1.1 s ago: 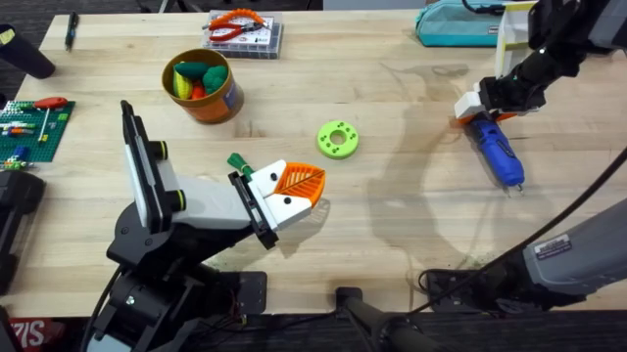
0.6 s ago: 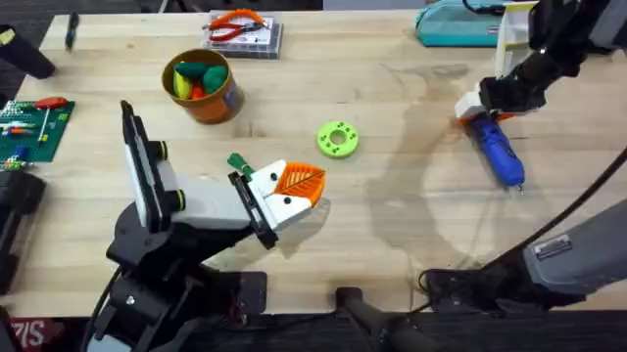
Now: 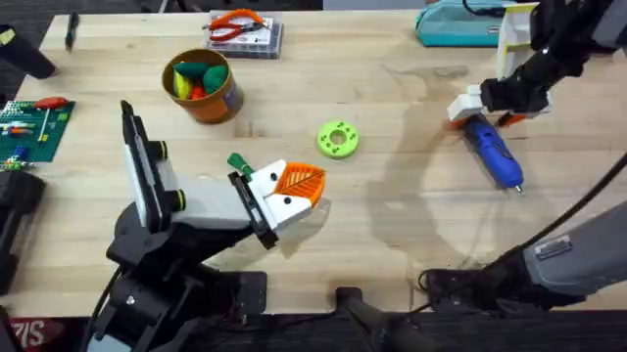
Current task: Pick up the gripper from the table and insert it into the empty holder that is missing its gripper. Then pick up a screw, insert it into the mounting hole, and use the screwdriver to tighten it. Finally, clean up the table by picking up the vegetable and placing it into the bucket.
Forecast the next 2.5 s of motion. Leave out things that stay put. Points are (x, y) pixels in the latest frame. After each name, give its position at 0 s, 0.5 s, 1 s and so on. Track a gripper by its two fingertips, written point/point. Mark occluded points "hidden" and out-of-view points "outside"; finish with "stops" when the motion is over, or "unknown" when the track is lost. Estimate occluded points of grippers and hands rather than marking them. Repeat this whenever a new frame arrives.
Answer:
right gripper: (448, 127)/(500, 125) (447, 132)/(496, 128) (447, 138)/(492, 131) (446, 139)/(489, 131) (451, 139)/(484, 130) (457, 138)/(480, 131)

